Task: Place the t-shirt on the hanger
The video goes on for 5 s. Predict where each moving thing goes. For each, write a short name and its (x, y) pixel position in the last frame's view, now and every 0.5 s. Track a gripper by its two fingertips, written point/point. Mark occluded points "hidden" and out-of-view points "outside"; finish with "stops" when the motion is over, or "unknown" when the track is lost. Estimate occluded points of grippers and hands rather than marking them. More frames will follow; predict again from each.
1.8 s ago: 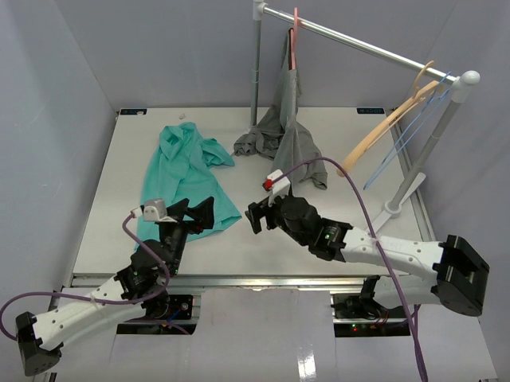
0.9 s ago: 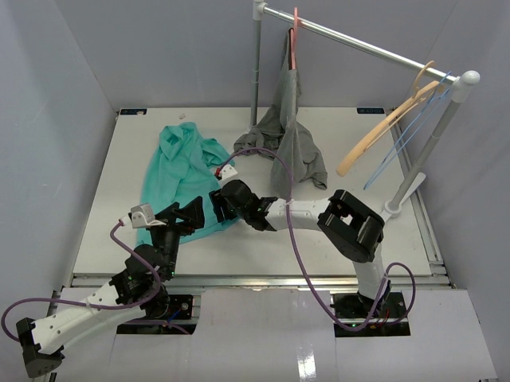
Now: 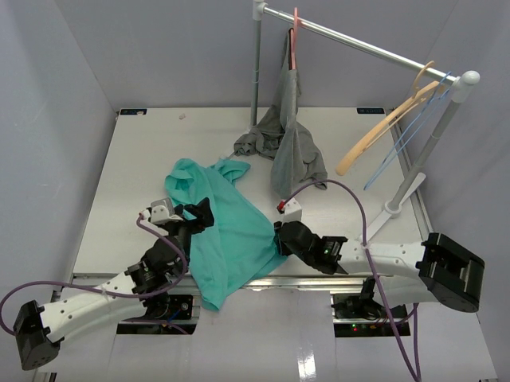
teal t-shirt: (223, 228) (223, 229) (222, 229) (222, 228) (221, 227) (220, 219) (217, 200) (217, 195) (220, 209) (221, 212) (221, 204)
robot's left gripper: (182, 203)/(206, 197) (176, 193)/(195, 183) (182, 183)/(182, 183) (149, 192)/(149, 192) (149, 203)/(149, 203) (164, 174)/(164, 174) (150, 138)/(150, 138) (141, 210)/(152, 196) (161, 196)/(178, 183) (180, 207)/(194, 200) (188, 194)/(188, 194)
robot's right gripper: (275, 238)/(280, 236) (261, 248)/(276, 239) (259, 244)/(275, 233) (218, 193)/(232, 182) (211, 184)/(226, 174) (222, 156)/(222, 156) (236, 130)/(236, 130) (256, 227)/(256, 226) (251, 232)/(261, 223) (237, 192)/(248, 186) (245, 201)/(245, 201)

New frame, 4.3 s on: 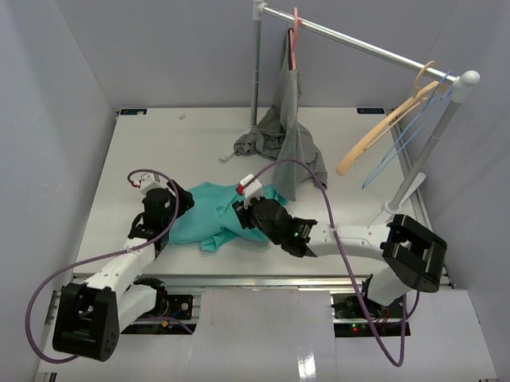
teal t-shirt: (221, 215) (221, 207) (224, 197) (228, 203) (229, 213) stops
tan wooden hanger: (390, 122) (390, 122) (390, 122) (392, 123) (395, 124) (401, 125) (410, 125) (412, 126) (408, 126) (404, 126) (402, 126)
robot's left gripper: (173, 203)/(189, 193) (189, 205)/(189, 205) (188, 174)/(188, 174) (177, 196)/(177, 196) (163, 201)/(174, 192) (183, 187)/(197, 180) (193, 193)/(208, 188) (202, 188)/(202, 188) (204, 201)/(204, 201) (198, 202)/(198, 202) (194, 204)/(194, 204)
robot's right gripper: (236, 207)/(246, 200) (239, 199)/(249, 193) (242, 181)/(242, 181) (258, 207)/(258, 207) (261, 238)/(267, 233) (253, 227)/(263, 220) (255, 229)/(265, 221) (256, 231)/(266, 223) (241, 204)/(254, 196) (233, 202)/(245, 193) (229, 218)/(239, 208)

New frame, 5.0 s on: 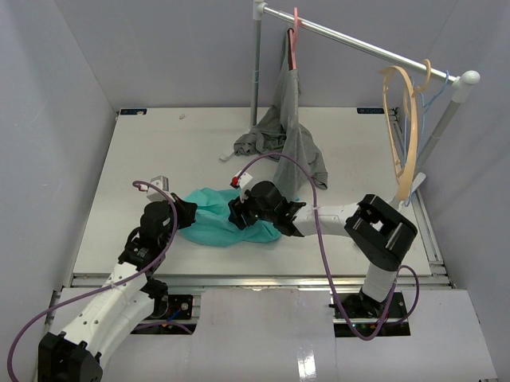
teal t-shirt: (229, 217) (230, 209) (231, 201) (228, 202) (226, 204) (226, 204) (229, 202) (232, 201) (235, 202) stops
tan wooden hanger: (402, 126) (401, 126) (400, 126) (397, 126) (393, 124) (389, 122) (389, 121) (389, 120) (389, 119) (390, 116) (390, 114)
robot's left gripper: (194, 204)/(194, 204) (191, 194)/(191, 194) (191, 167)/(191, 167) (194, 212)/(194, 212) (191, 216)/(196, 214) (190, 216)/(197, 213) (195, 221)/(202, 217) (202, 224)/(210, 221) (208, 227)/(217, 226) (210, 216)/(210, 216) (203, 202)/(203, 202)
robot's right gripper: (229, 217)/(239, 207) (230, 193)/(230, 193) (246, 187)/(246, 187) (251, 242)/(258, 234) (219, 207)/(231, 198) (235, 215)/(247, 208) (250, 211)/(250, 211) (255, 189)/(255, 189) (262, 199)/(262, 199) (264, 209)/(264, 209) (267, 210)/(267, 210)

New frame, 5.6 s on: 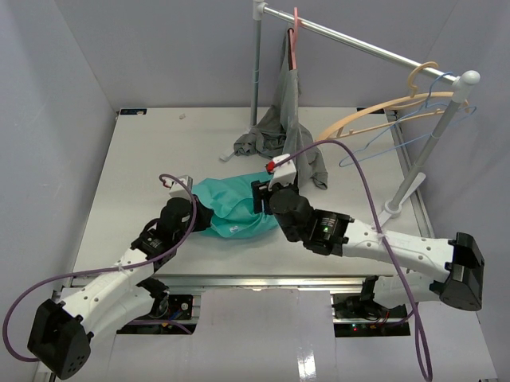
blue wire hanger: (410, 127) (412, 126) (413, 126) (413, 126) (415, 126) (419, 125) (414, 127) (412, 126) (412, 124) (405, 114) (402, 108)
tan wooden hanger: (393, 111) (396, 111) (395, 111) (395, 111) (395, 111) (394, 111) (391, 112) (389, 114) (383, 114) (367, 112) (367, 112)
robot's right gripper: (255, 188)/(277, 182) (289, 138)/(321, 139) (356, 132)/(388, 142) (357, 128)/(385, 139) (355, 134)/(381, 144) (359, 143)/(377, 149) (360, 145)/(383, 153) (364, 140)/(378, 145) (380, 143)/(381, 143) (381, 143)/(381, 143) (388, 136)/(388, 136)

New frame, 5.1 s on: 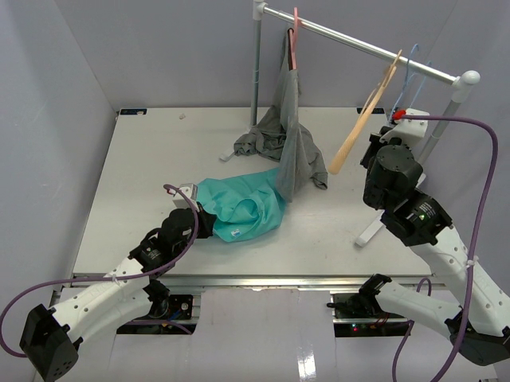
blue wire hanger: (401, 107) (379, 134) (354, 162) (331, 181) (311, 191) (294, 201) (281, 219) (272, 225) (260, 218) (243, 205) (236, 198)
tan wooden hanger: (367, 112) (359, 108) (353, 100) (356, 98) (357, 98) (358, 99) (356, 101) (355, 102) stops
robot's left gripper: (214, 216)/(214, 216) (213, 216)/(213, 216) (213, 216)/(213, 216) (214, 213)/(214, 213) (217, 201)/(217, 201) (213, 201)/(213, 201) (210, 201)/(210, 201) (211, 202)/(211, 202) (216, 199)/(216, 199) (224, 189)/(224, 189) (227, 183)/(239, 188)
robot's right gripper: (381, 137)/(381, 137) (363, 160)/(363, 160) (350, 189)/(350, 189) (331, 205)/(331, 205) (336, 210)/(336, 210) (326, 229)/(326, 229) (315, 245)/(315, 245) (309, 245)/(309, 245) (293, 242)/(293, 242) (271, 217)/(271, 217) (259, 214)/(259, 214)

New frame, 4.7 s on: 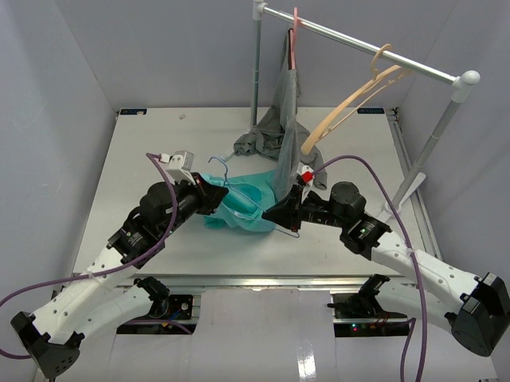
teal t-shirt: (239, 201) (233, 203) (241, 207) (241, 223) (241, 228) (238, 232) (237, 234) (236, 233) (229, 231) stops
blue wire hanger: (235, 199) (237, 197) (251, 204) (249, 217) (247, 225) (245, 229) (244, 225) (241, 206) (232, 196) (229, 191) (228, 189)
tan wooden hanger: (355, 105) (354, 106) (356, 107) (355, 109) (356, 110) (359, 111) (358, 111) (361, 112) stops
robot's left gripper: (227, 189)/(227, 189) (218, 176)/(235, 185) (200, 169)/(216, 184) (221, 195)/(225, 217) (230, 214)/(230, 219) (230, 227)/(230, 227) (233, 231)/(233, 231) (229, 210)/(229, 210) (219, 203)/(219, 203) (219, 199)/(219, 199) (220, 198)/(220, 198)
robot's right gripper: (262, 214)/(262, 214) (261, 212)/(261, 212) (279, 219)/(279, 219) (278, 224)/(278, 224) (276, 230)/(276, 230) (273, 229)/(273, 229) (273, 225)/(273, 222) (280, 203)/(290, 187) (279, 194)/(291, 184) (258, 220)/(270, 210) (257, 222)/(266, 217)

